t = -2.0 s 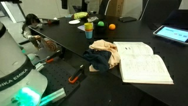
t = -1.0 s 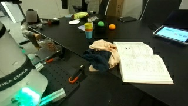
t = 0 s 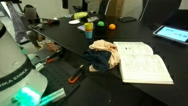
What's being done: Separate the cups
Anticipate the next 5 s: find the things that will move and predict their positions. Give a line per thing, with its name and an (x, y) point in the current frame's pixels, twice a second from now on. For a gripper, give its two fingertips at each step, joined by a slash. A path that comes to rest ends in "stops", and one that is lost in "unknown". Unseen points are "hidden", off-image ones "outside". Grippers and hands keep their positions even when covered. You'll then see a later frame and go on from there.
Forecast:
gripper: (86, 10)/(68, 9) (85, 5)/(69, 3) (78, 6)/(62, 5) (75, 9)/(60, 7) (76, 6)/(61, 5) (76, 8)/(62, 7) (78, 14)/(64, 13) (83, 15)/(69, 15) (85, 13)/(72, 13) (83, 16)/(71, 17) (83, 17)/(72, 17)

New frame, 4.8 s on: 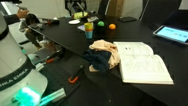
gripper: (83, 16)/(72, 16) (83, 17)/(72, 17) (84, 17)/(73, 17) (87, 16)/(78, 17) (92, 15)/(84, 18) (97, 18)/(88, 21) (97, 22)/(88, 24) (95, 23)/(89, 24) (92, 25)/(91, 25) (93, 24)/(92, 24) (93, 24)/(93, 24)

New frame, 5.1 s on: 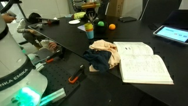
yellow-green cup: (89, 28) (88, 26) (88, 22) (90, 17) (95, 16) (100, 18) (103, 23) (102, 25) (100, 28) (98, 30) (98, 33)
gripper: (92, 24)/(92, 25) (91, 22)/(91, 22) (92, 19)/(92, 19) (94, 13)/(94, 13) (99, 10)/(98, 10) (104, 15)/(103, 15) (107, 20)/(107, 20) (107, 22)/(107, 22) (104, 26)/(103, 26) (103, 28)/(102, 28) (105, 28)/(101, 28)

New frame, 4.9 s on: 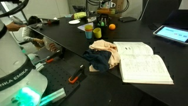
gripper: (105, 28)/(101, 28) (108, 26)/(99, 26) (109, 20)/(100, 20) (102, 19)/(93, 18) (97, 22)/(88, 21) (93, 26)/(84, 24) (90, 27)/(81, 25) (93, 26)/(84, 24) (94, 28)/(86, 27) (92, 28)/(89, 28) (91, 28)/(91, 28)

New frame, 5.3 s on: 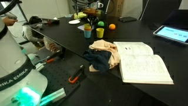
yellow-green cup: (87, 29) (88, 25) (88, 23) (88, 21) (89, 19) (90, 21) (88, 26) (86, 26) (86, 27) (87, 28) (86, 31)
orange cup: (87, 31) (88, 27) (88, 25) (88, 24) (89, 22) (90, 25) (88, 29) (86, 30) (86, 30) (87, 32) (86, 34)
gripper: (92, 28)/(91, 28) (92, 24)/(92, 24) (92, 22)/(91, 22) (92, 19)/(91, 19) (93, 18)/(93, 18) (94, 20)/(94, 20) (93, 25)/(92, 25) (91, 26)/(90, 26) (91, 26)/(90, 26) (92, 28)/(92, 28) (90, 30)/(89, 30)

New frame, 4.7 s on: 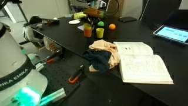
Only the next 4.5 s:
yellow-green cup: (87, 29) (85, 32) (84, 33) (86, 33) (87, 34) (88, 35) (88, 35) (87, 35) (88, 33) (88, 31)
orange cup: (88, 32) (85, 35) (85, 36) (86, 36) (87, 37) stops
gripper: (92, 28)/(91, 28) (89, 32)/(88, 31) (89, 32)/(88, 32) (91, 31)/(90, 31) (91, 32)/(90, 32) (94, 31)/(88, 32) (93, 31)/(90, 31) (91, 31)/(91, 31) (92, 30)/(92, 30) (93, 29)/(92, 29)

